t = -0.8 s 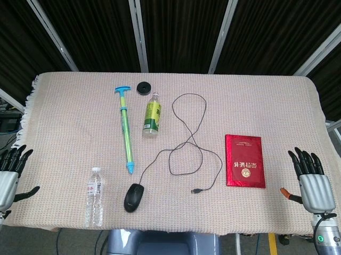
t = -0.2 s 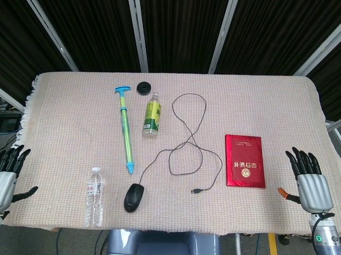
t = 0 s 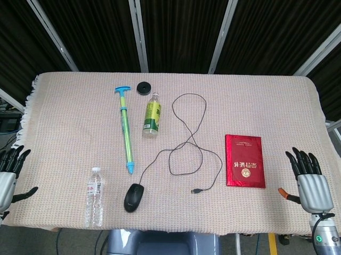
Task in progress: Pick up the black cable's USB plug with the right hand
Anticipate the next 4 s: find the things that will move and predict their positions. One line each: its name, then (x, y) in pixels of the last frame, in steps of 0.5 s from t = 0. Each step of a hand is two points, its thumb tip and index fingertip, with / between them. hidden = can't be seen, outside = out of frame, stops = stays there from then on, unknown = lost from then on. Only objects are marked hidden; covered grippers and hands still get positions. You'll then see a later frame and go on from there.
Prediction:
black cable's USB plug: (197, 191) (197, 191) (197, 191) (197, 191) (197, 191) (197, 191) (196, 192) (195, 183) (204, 168)
right robot hand: (279, 189)/(286, 152) (268, 190)/(271, 166) (228, 195)/(229, 177) (208, 197)/(207, 184) (201, 197)/(201, 186) (198, 195)/(198, 186) (196, 194)/(197, 189) (193, 185)/(195, 181) (201, 170)/(202, 167)

